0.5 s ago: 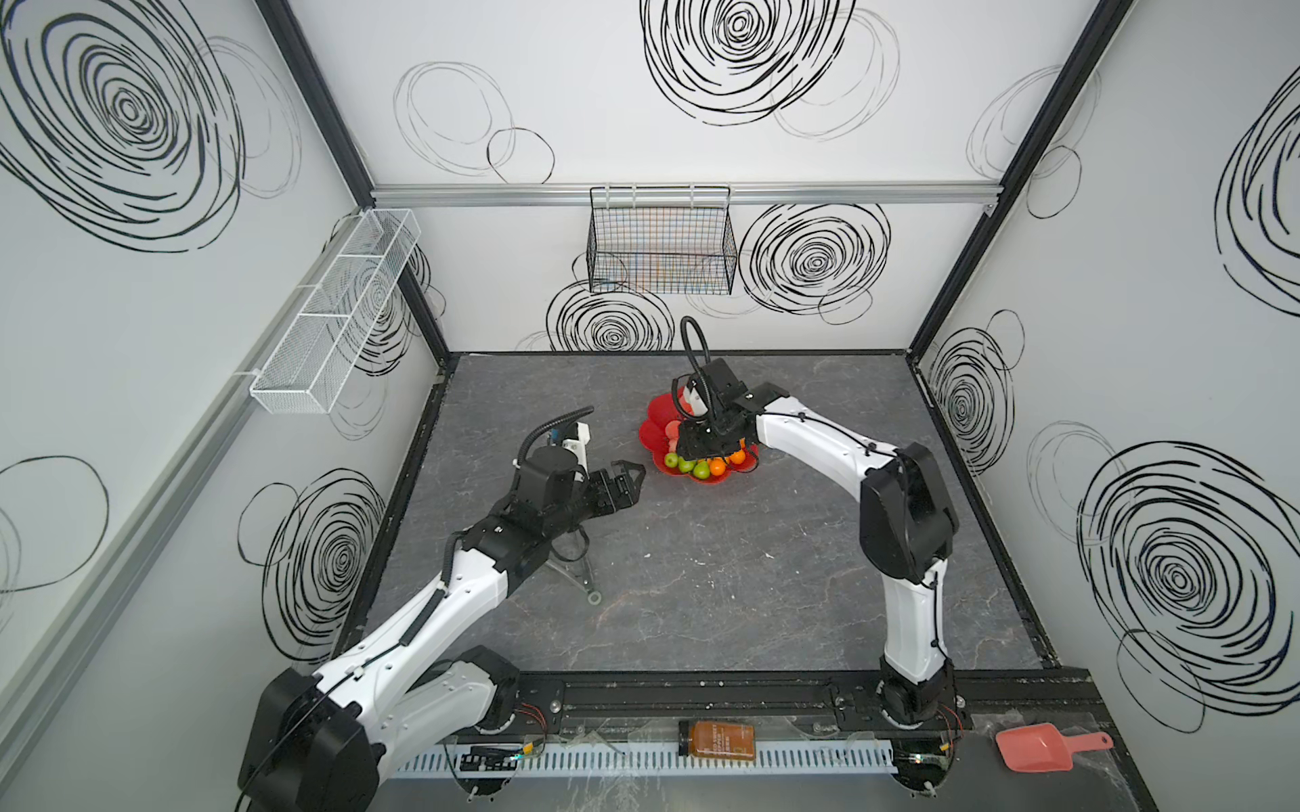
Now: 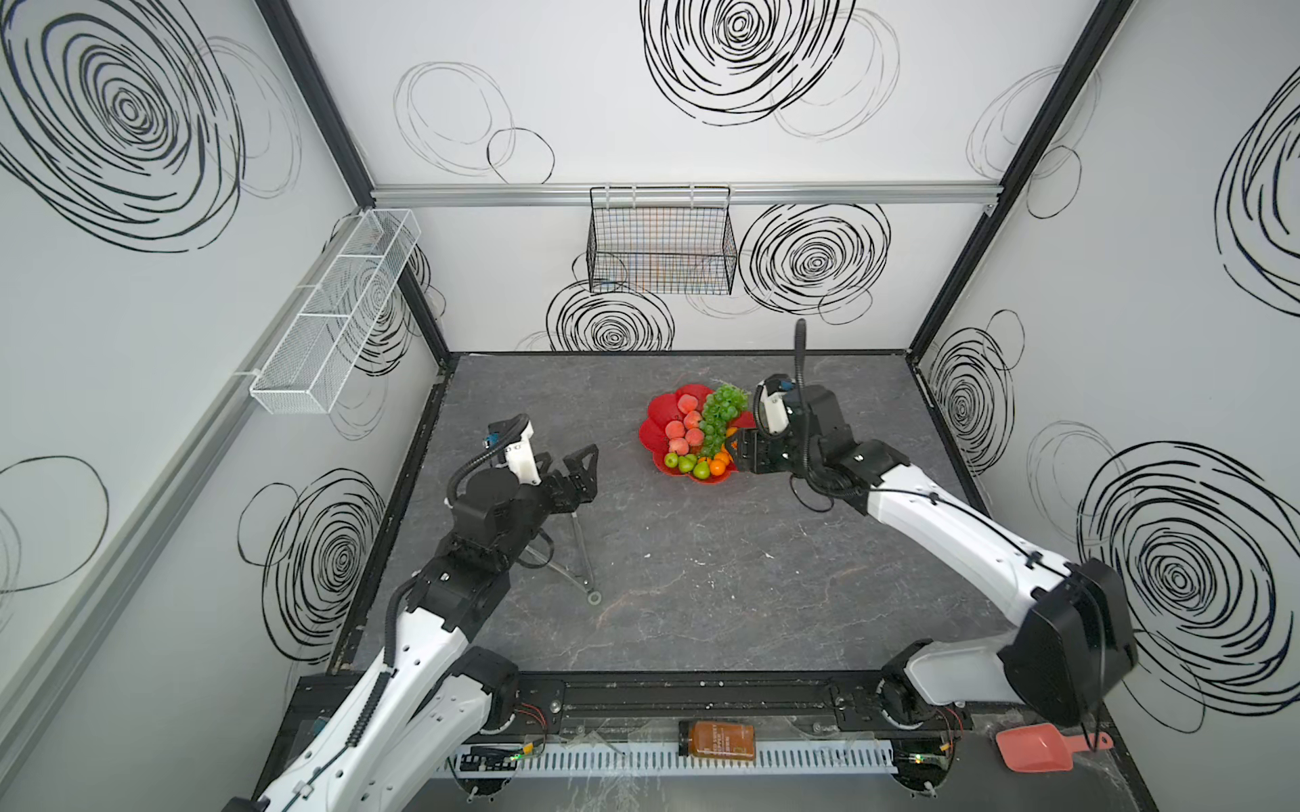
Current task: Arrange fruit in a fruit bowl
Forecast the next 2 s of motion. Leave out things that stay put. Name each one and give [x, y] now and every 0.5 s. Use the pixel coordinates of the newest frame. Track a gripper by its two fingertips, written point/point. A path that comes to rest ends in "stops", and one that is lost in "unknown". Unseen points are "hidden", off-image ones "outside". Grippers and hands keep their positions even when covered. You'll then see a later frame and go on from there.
left gripper: [593, 447]/[569, 453] [571, 461]/[552, 477] [558, 469]/[543, 484] stops
right gripper: [729, 447]/[733, 434] [810, 445]/[825, 455] [837, 453]/[851, 461] [850, 458]/[864, 466] [846, 460]/[862, 470]

